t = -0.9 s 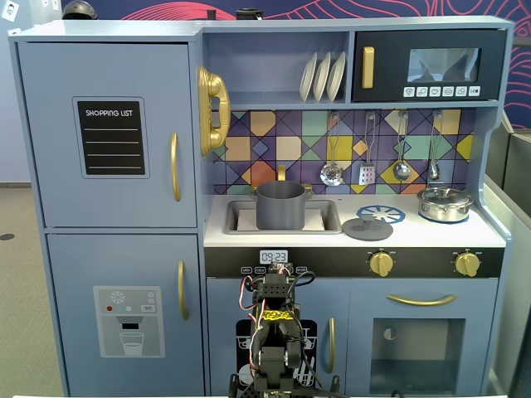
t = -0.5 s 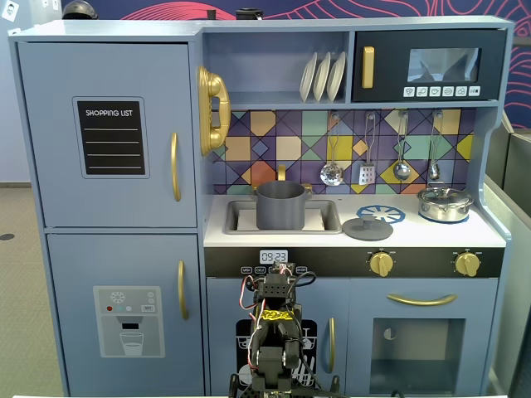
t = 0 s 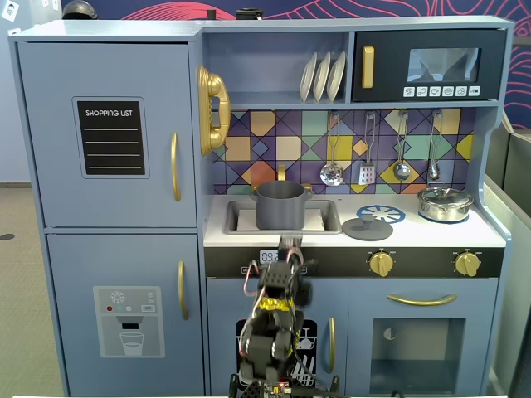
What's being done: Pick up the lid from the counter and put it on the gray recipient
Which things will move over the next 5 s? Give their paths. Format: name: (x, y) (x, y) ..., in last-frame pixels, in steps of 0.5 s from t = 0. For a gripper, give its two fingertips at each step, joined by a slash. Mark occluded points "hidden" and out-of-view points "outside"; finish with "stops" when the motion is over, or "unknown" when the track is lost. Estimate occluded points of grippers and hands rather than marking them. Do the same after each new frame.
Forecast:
gray pot lid: (368, 228) (368, 228) (368, 228) (368, 228) (368, 228) (371, 229) (370, 220) (337, 194) (297, 179) (285, 184) (282, 187)
black robot gripper: (290, 265)/(295, 265) (305, 226)/(318, 227) (331, 229)/(350, 232) (350, 227)/(373, 232) (357, 220)/(380, 226) (364, 220)/(382, 224) (365, 211)/(374, 213) (334, 186)/(342, 188) (294, 172)/(302, 173) (281, 177)/(290, 177) (277, 180)/(286, 180)

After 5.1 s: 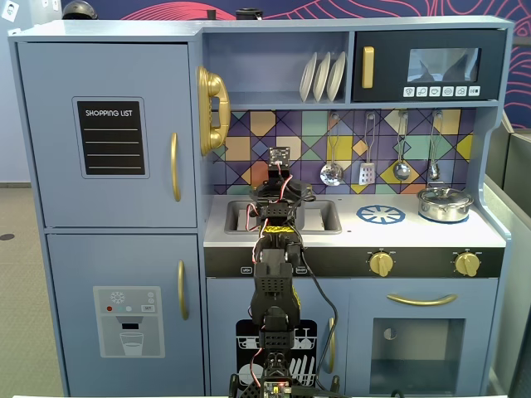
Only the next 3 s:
black robot gripper: (277, 181)/(286, 181) (275, 182)/(289, 182) (270, 193)/(286, 193) (276, 255)/(284, 255) (278, 275)/(284, 275) (279, 281)/(284, 281) (280, 286)/(284, 286)

